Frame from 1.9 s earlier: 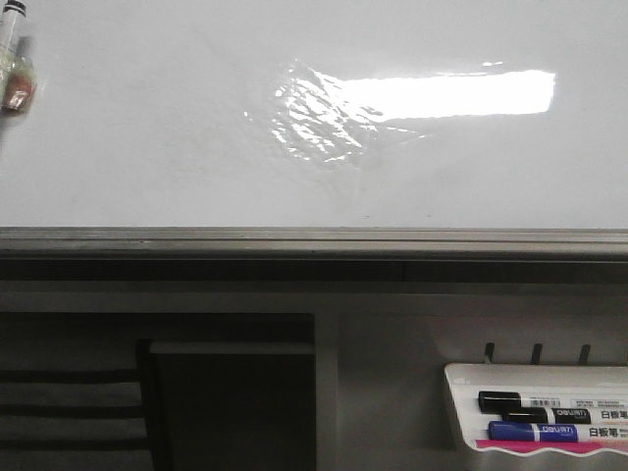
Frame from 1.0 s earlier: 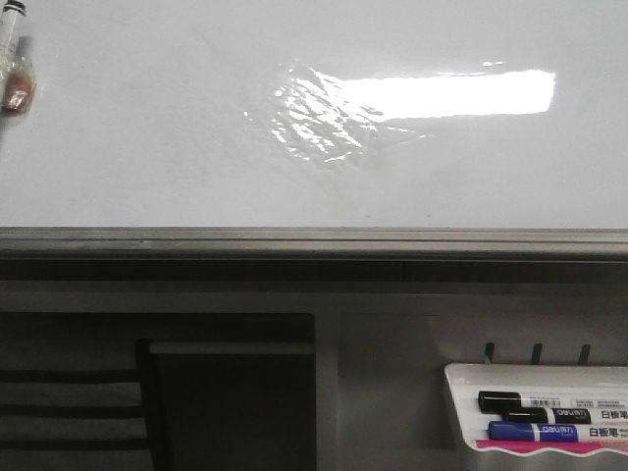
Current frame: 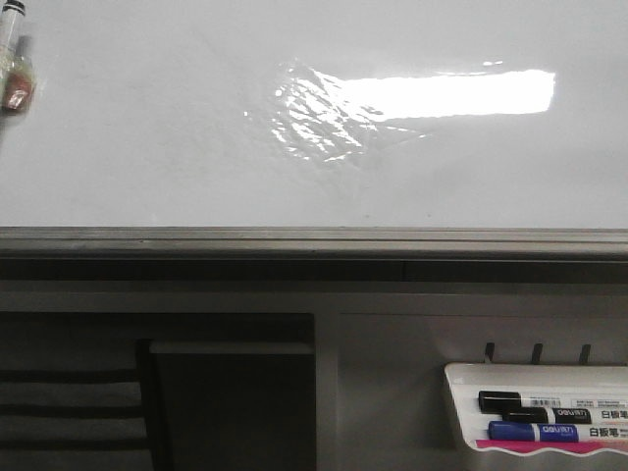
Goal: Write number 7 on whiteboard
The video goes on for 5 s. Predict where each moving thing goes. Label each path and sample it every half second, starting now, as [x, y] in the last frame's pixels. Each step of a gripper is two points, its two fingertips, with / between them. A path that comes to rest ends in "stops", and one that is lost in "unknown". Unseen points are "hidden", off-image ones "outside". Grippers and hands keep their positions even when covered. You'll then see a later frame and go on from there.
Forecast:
whiteboard marker with taped red magnet: [3, 82] [3, 82] [3, 82] [3, 82] [3, 82] [3, 82] [3, 82] [4, 82] [10, 82] [55, 82] [160, 81]
left gripper: outside outside outside outside outside outside outside [41, 137]/[34, 91] [29, 136]/[32, 88] [52, 142]/[60, 92] [129, 159]/[137, 107]

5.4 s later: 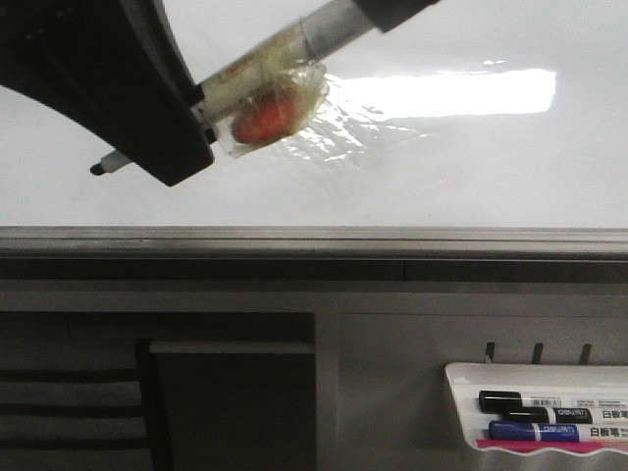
whiteboard marker with taped red magnet: [245, 80] [254, 73] [254, 73] [255, 71] [256, 71] [261, 65] [438, 25] [570, 32] [511, 53] [451, 74] [443, 111]
left gripper: [192, 173]/[199, 120] [200, 163]/[206, 113] [200, 163]/[206, 113] [202, 161]/[208, 111] [201, 162]/[206, 110] [216, 174]/[214, 79] [179, 92]/[157, 32] [48, 16]/[18, 1] [31, 25]/[11, 7] [15, 34]/[3, 12] [9, 31]/[0, 9]
right gripper: [371, 17]/[378, 0] [303, 56]/[319, 15] [294, 79]/[311, 31] [292, 74]/[304, 34] [293, 72]/[302, 34] [297, 69]/[306, 32] [488, 26]/[487, 12] [598, 30]/[599, 5] [530, 50]/[541, 34] [463, 70]/[483, 63] [453, 106]/[476, 100]

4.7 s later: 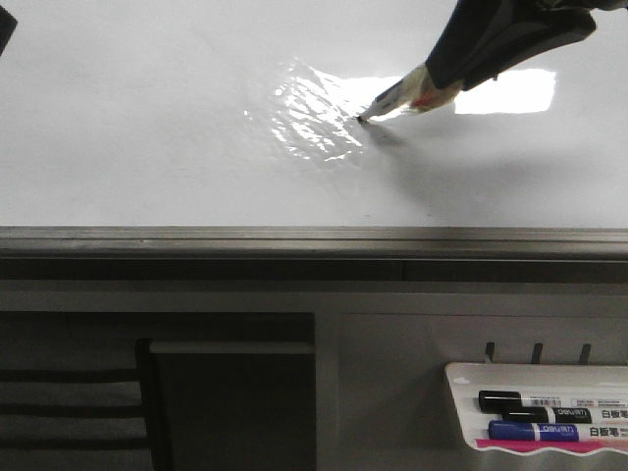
whiteboard marker with taped red magnet: [427, 82] [454, 131] [453, 113] [436, 63] [427, 65] [422, 60] [422, 60] [424, 64] [314, 62] [33, 65] [7, 90]
left gripper: [8, 37]/[0, 15] [9, 26]/[0, 4] [78, 37]/[52, 10] [193, 65]/[144, 33] [309, 105]/[252, 75] [354, 177]/[317, 101] [367, 175]/[341, 100] [361, 151]/[345, 106] [263, 140]/[251, 97] [6, 122]/[6, 85] [0, 142]/[3, 69]
right gripper: [435, 79]/[459, 75] [466, 125]/[489, 118] [476, 111]/[489, 91] [471, 67]/[472, 30] [464, 72]/[467, 23] [460, 66]/[456, 15] [461, 66]/[453, 15] [466, 70]/[455, 17] [474, 82]/[449, 12] outside outside

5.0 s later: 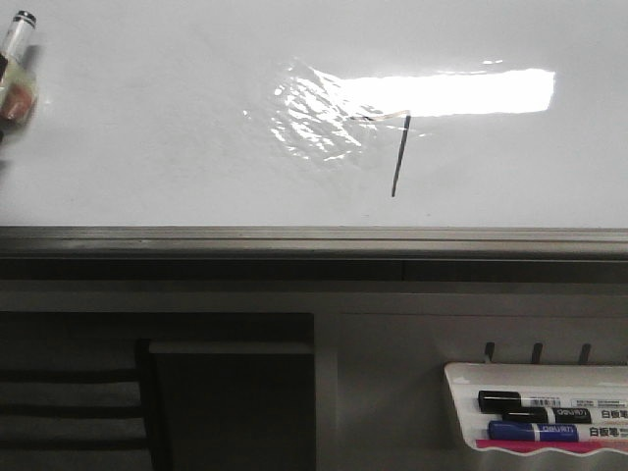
whiteboard marker with taped red magnet: [7, 90] [5, 96] [3, 100] stops
left gripper: [0, 142]/[3, 69] [4, 151]/[11, 84] outside outside outside outside outside outside outside outside outside

